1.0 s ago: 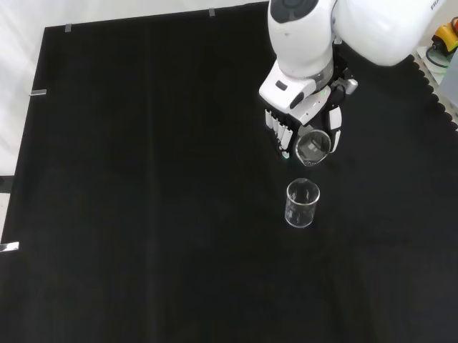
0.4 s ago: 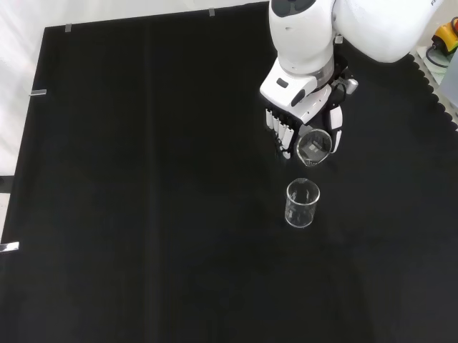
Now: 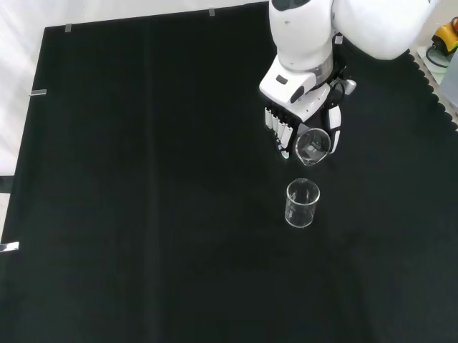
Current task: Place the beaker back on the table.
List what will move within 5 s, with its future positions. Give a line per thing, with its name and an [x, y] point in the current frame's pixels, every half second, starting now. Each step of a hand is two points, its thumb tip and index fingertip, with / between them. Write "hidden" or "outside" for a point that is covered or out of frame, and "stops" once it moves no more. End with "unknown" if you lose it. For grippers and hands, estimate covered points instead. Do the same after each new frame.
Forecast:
clear glass beaker: [312, 145] [306, 139] [301, 132] [294, 130] [289, 132] [286, 138] [284, 145] [282, 153] [282, 159] stops
five-fingered robot hand: [331, 153]/[287, 156] [325, 149]/[282, 152] [320, 144]/[277, 145] [314, 144]/[272, 143] [309, 147]/[267, 143] [305, 153]/[264, 148] [303, 159]/[263, 155] [302, 165]/[262, 162] [302, 171]/[262, 167] [300, 174]/[261, 170] [300, 174]/[261, 171]

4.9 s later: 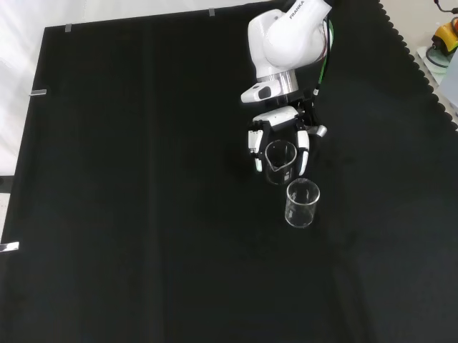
five-fingered robot hand: [300, 174]/[260, 171] [301, 175]/[262, 171] [300, 176]/[261, 174] [302, 177]/[263, 176] [302, 175]/[263, 174] [303, 175]/[263, 173] [302, 173]/[264, 171] [296, 169]/[260, 170] [296, 169]/[258, 169] [298, 162]/[258, 163] [302, 154]/[259, 155]

